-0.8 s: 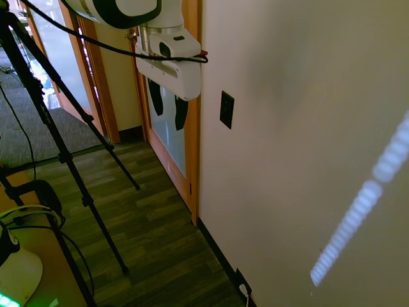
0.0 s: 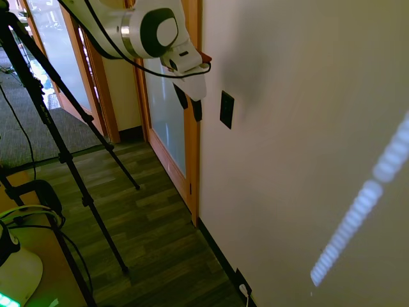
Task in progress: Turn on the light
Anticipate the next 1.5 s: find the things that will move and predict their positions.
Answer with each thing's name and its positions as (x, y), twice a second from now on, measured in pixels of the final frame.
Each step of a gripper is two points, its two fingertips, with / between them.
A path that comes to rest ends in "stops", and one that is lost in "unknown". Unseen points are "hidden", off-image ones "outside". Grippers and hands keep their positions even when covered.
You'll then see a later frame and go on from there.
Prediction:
robot gripper: (186, 108)/(199, 120) (210, 113)/(220, 124) (219, 116)/(228, 127) (222, 116)/(228, 123)

